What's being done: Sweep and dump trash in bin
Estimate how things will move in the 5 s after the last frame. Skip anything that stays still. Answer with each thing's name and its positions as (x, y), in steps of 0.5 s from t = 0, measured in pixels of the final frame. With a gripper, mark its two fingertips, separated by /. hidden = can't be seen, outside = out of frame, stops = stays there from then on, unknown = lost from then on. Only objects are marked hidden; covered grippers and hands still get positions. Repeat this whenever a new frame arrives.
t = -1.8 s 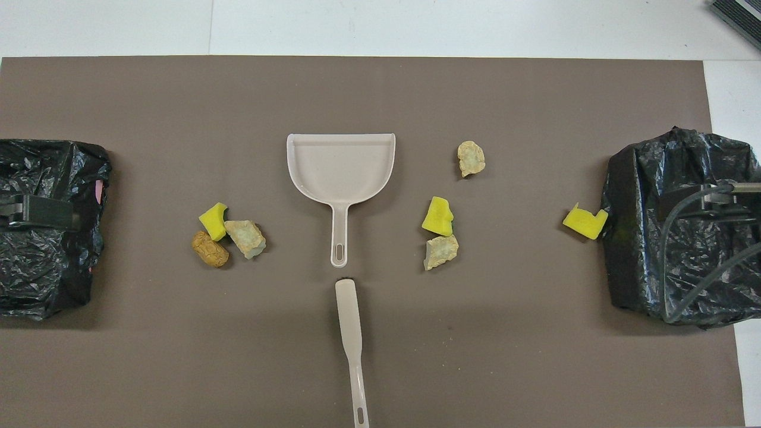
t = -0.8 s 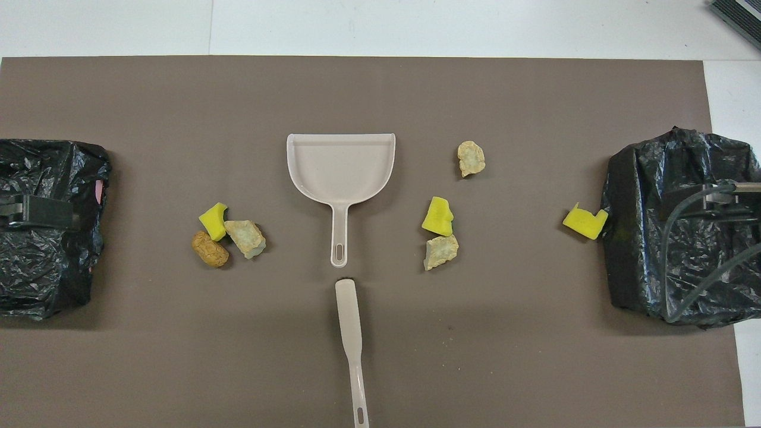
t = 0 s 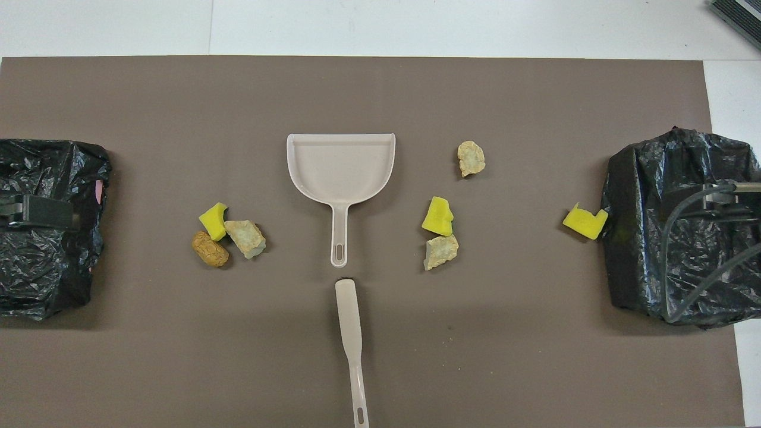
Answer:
robot's left gripper: (67, 221)/outside (67, 221)/outside (67, 221)/outside (92, 233)/(18, 238) (245, 285)/(179, 286) (349, 338)/(292, 338) (390, 389)/(343, 385) (393, 405)/(349, 399) (396, 396)/(351, 392) (366, 400)/(346, 397) (343, 394)/(329, 392)
robot's right gripper: (737, 216)/(665, 212) (737, 216)/(665, 212) (737, 216)/(665, 212) (739, 216)/(667, 212) (728, 217)/(656, 214) (715, 219)/(645, 217) (676, 201)/(611, 201) (636, 191)/(577, 193) (560, 187)/(505, 188) (489, 188)/(436, 188) (467, 181)/(416, 178)

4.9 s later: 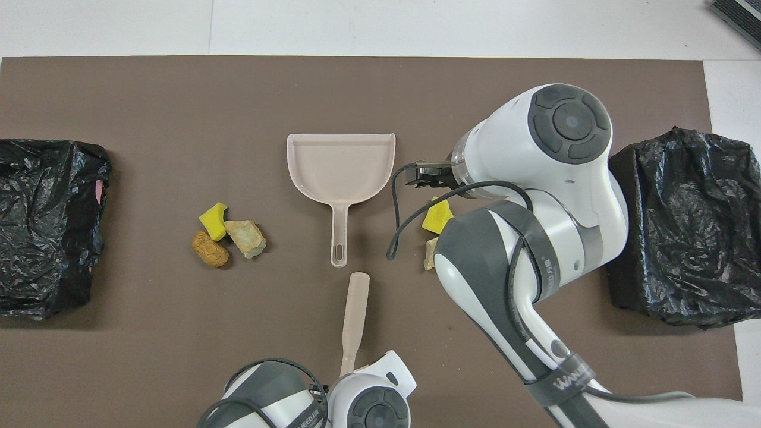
beige dustpan: (341, 185) (341, 185) (341, 185) (341, 185) (341, 185) (341, 185) (359, 173) (391, 159) (405, 176) (407, 203) (403, 228)
beige hand brush: (351, 346) (290, 337) (195, 282) (116, 234) (133, 241) (175, 261) (185, 258) (166, 251) (155, 258) (158, 266) (158, 266)
brown nugget: (209, 248) (209, 248) (209, 248) (209, 248) (209, 248) (216, 250) (223, 252) stops
robot's left gripper: (352, 393)/(338, 391) (285, 383)/(271, 381) (196, 332)/(180, 332) (119, 281)/(103, 283) (135, 285)/(121, 287) (181, 307)/(167, 308) (201, 310)/(187, 311) (177, 292)/(163, 295) (162, 304)/(148, 307) stops
robot's right gripper: (470, 184)/(419, 181) (456, 179)/(406, 176) (396, 201)/(347, 196) (359, 224)/(314, 220) (354, 234)/(326, 233) (347, 232)/(333, 232) (354, 224)/(338, 224) (419, 204)/(403, 208) (457, 199)/(447, 211) (466, 214)/(461, 229) (461, 212)/(463, 228)

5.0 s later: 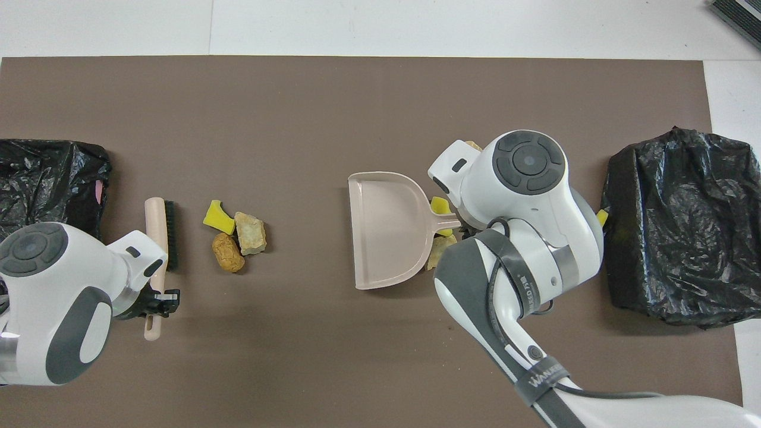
beige dustpan: (403, 228) (389, 239) (388, 242) (386, 244) (386, 244) (386, 244) (387, 243) (395, 226) (424, 205) (511, 180) (606, 189)
beige hand brush: (158, 266) (173, 268) (222, 275) (277, 286) (312, 287) (288, 267) (235, 247) (268, 301) (320, 332) (336, 336) (341, 339)
yellow sponge piece: (219, 216) (227, 217) (256, 220) (292, 222) (341, 231) (360, 238) (349, 235) (354, 215) (379, 195) (461, 171) (560, 180)
brown nugget: (228, 252) (235, 253) (261, 256) (299, 260) (347, 270) (366, 278) (365, 279) (367, 261) (392, 242) (474, 220) (573, 229)
large tan chunk: (250, 233) (256, 233) (280, 233) (314, 233) (365, 238) (384, 244) (373, 246) (378, 228) (406, 207) (490, 183) (591, 193)
robot's left gripper: (164, 310)/(149, 311) (171, 310)/(156, 311) (222, 316)/(208, 317) (287, 326)/(274, 328) (335, 339)/(322, 340) (291, 299)/(277, 302) (251, 293)/(236, 296) (275, 352)/(260, 352) (329, 377)/(315, 378) (353, 379)/(340, 381) (357, 378)/(341, 381)
robot's right gripper: (462, 212)/(463, 227) (441, 221)/(443, 236) (443, 227)/(445, 242) (443, 231)/(444, 245) (443, 231)/(444, 246) (443, 231)/(444, 246) (443, 231)/(444, 245) (453, 219)/(452, 234) (484, 198)/(484, 214) (574, 172)/(574, 188) (704, 173)/(704, 190)

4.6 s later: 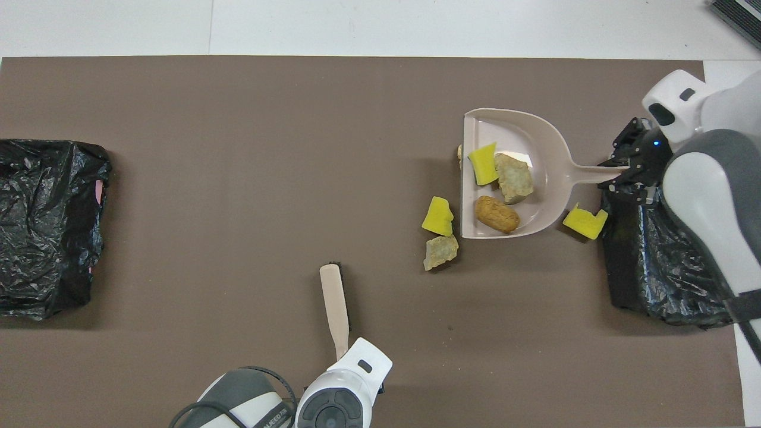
beige dustpan: (535, 174) (632, 194) (729, 215) (741, 226) (749, 230) (744, 213) (711, 181) (624, 148) (533, 130) (448, 140) (384, 158)
yellow sponge piece: (484, 164) (587, 185) (689, 206) (697, 214) (702, 218) (705, 218) hidden (699, 216) hidden (699, 216) (699, 216)
brown nugget: (497, 214) (600, 234) (704, 254) (691, 271) (679, 284) stops
large tan chunk: (514, 177) (619, 199) (725, 221) (716, 236) (708, 248) (717, 247) (717, 247) hidden hidden (717, 247) (717, 247)
robot's left gripper: (354, 380)/(341, 382) (361, 377)/(337, 381) (351, 346)/(307, 358) (273, 290)/(228, 306) (194, 280)/(148, 292) (145, 272)/(92, 278) (114, 243)/(53, 247) (79, 250)/(10, 254) (72, 250)/(3, 256) (60, 249)/outside (67, 250)/outside
robot's right gripper: (605, 168)/(605, 184) (743, 182)/(743, 199) outside outside outside outside outside (715, 178)/(702, 193) (580, 183)/(564, 191) (468, 192)/(451, 195) (397, 208)/(381, 208)

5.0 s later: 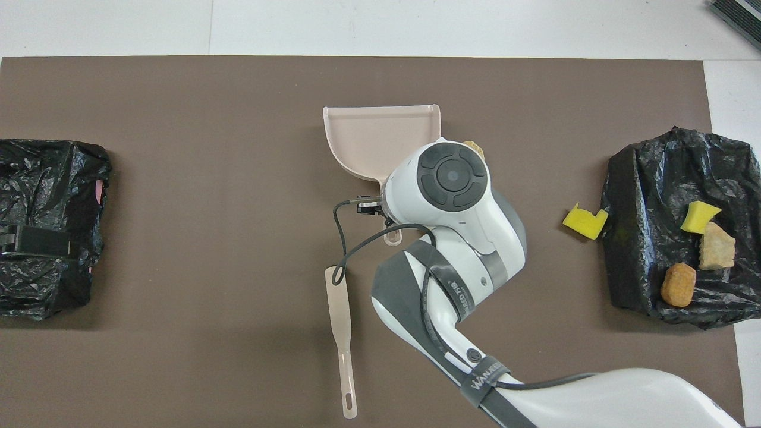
beige dustpan: (384, 158) (361, 169) stops
beige hand brush: (341, 340) (341, 340) (341, 340) (341, 340) (341, 340) (341, 340) (341, 340) (347, 342) (369, 340) (429, 319) (505, 280)
robot's left gripper: (66, 250)/outside (81, 251)/(9, 254) (79, 251)/(7, 254) (81, 248)/(10, 251) (98, 220)/(31, 224) (133, 179)/(72, 188) (187, 151)/(132, 163) (296, 171)/(246, 177) (358, 200)/(311, 202) (367, 197)/(322, 199) (383, 212)/(340, 212)
robot's right gripper: (398, 208)/(382, 208) (370, 213)/(352, 212) (383, 203)/(338, 202) (388, 220)/(339, 221) (378, 293)/(328, 296) (366, 346)/(319, 352) (361, 360)/(324, 366) (357, 368)/(338, 371) (377, 372)/(365, 373) (440, 354)/(426, 355) (511, 309)/(497, 308)

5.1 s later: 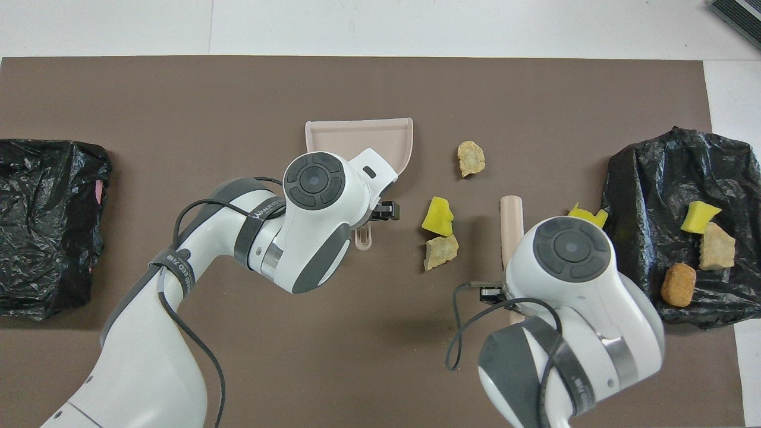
beige dustpan: (360, 169) (360, 167) (336, 154) (305, 157) (300, 190) (303, 217) (308, 231) stops
beige hand brush: (515, 275) (588, 242) (582, 240) (508, 234) (472, 224) (499, 203) (509, 193) (472, 208) (406, 242) (356, 261) (404, 250)
yellow sponge piece: (438, 216) (438, 216) (438, 216) (438, 216) (417, 217) (411, 218) (411, 218) (409, 219) (358, 248) (322, 264) (323, 265)
pale tan chunk: (441, 251) (441, 251) (441, 251) (441, 251) (436, 256) (435, 257) (435, 257) (433, 258) (396, 272) hidden hidden
small cream chunk: (471, 158) (471, 158) (471, 158) (469, 157) (466, 158) (462, 158) (461, 158) (430, 178) (377, 211) (321, 228) (323, 229)
notched yellow sponge piece: (585, 221) (585, 221) (578, 219) (501, 216) (458, 214) (473, 201) (478, 197) (450, 219) (389, 251) hidden (378, 285)
robot's left gripper: (383, 212)/(340, 212) (365, 219)/(350, 218) (320, 206)/(306, 202) (266, 203)/(254, 194) (232, 215)/(227, 200) (234, 241)/(231, 226) (242, 253)/(239, 238) (244, 257)/(240, 242) stops
robot's right gripper: (523, 302)/(509, 301) (604, 263)/(590, 264) (602, 268)/(589, 269) (523, 262)/(512, 264) (480, 264)/(468, 267) (518, 233)/(505, 236) (534, 212)/(523, 216) (489, 234)/(478, 238) (421, 272)/(410, 274) (366, 297)/(354, 299) (415, 287)/(402, 288)

